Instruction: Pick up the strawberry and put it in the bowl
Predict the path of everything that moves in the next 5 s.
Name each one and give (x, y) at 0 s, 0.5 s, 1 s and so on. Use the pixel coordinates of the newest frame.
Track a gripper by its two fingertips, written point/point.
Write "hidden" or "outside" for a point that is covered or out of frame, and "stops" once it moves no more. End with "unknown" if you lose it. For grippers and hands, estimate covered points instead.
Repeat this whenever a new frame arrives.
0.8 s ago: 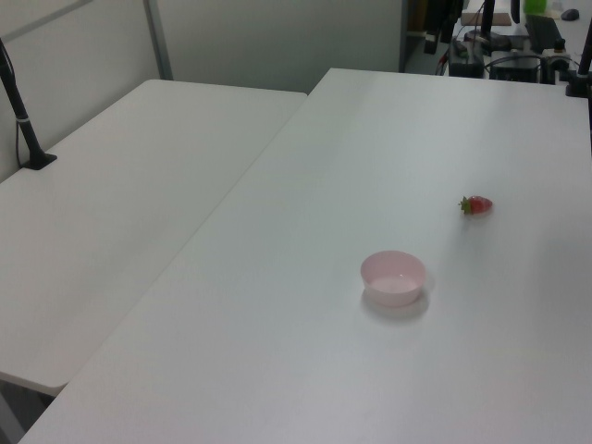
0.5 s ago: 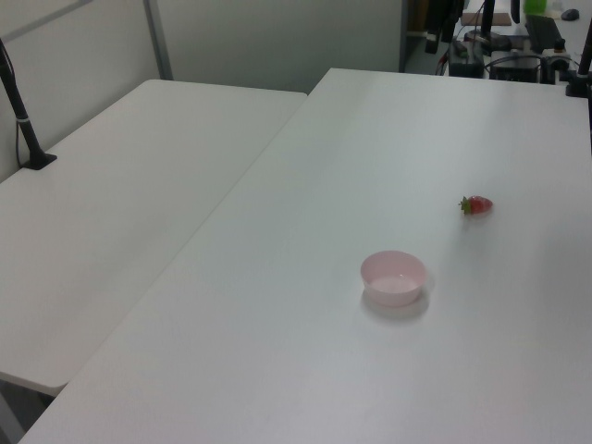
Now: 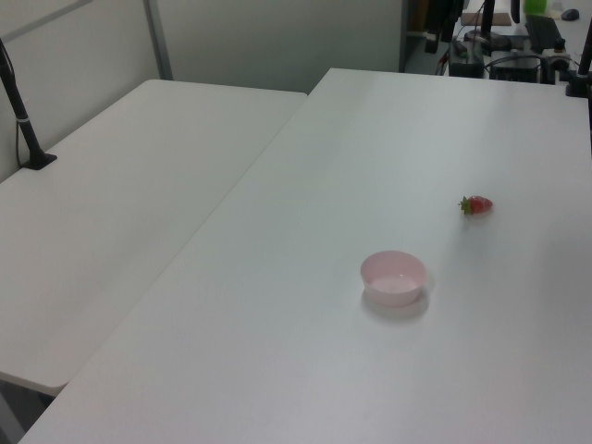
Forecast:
red strawberry: (476, 205) (476, 205) (476, 205) (476, 205) (476, 205) (476, 205) (476, 205) (477, 206) (476, 203) (462, 164) (440, 142)
gripper: (445, 42)/(430, 53) (444, 45)/(430, 56) (448, 47)/(435, 58) (451, 52)/(443, 66) (437, 104)/(447, 123) (469, 159)/(490, 180) (476, 185)/(495, 203) (472, 199)/(489, 214) (475, 204)/(485, 213) (463, 169)/(472, 178) (437, 129)/(440, 140)

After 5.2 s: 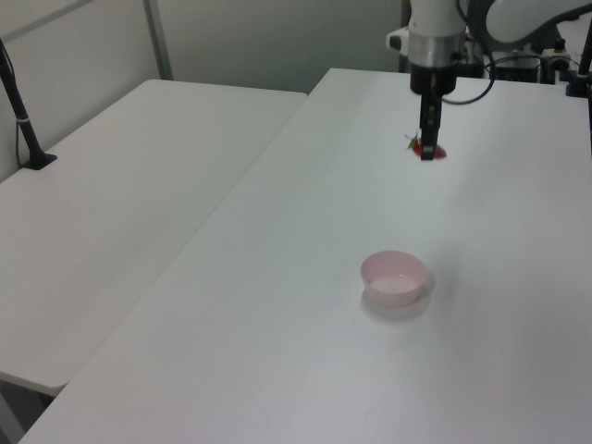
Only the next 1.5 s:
red strawberry: (428, 150) (406, 250) (390, 282) (389, 282)
gripper: (427, 150)/(427, 161) (409, 249)/(408, 262) (394, 263)/(390, 287) (408, 165)/(394, 191)

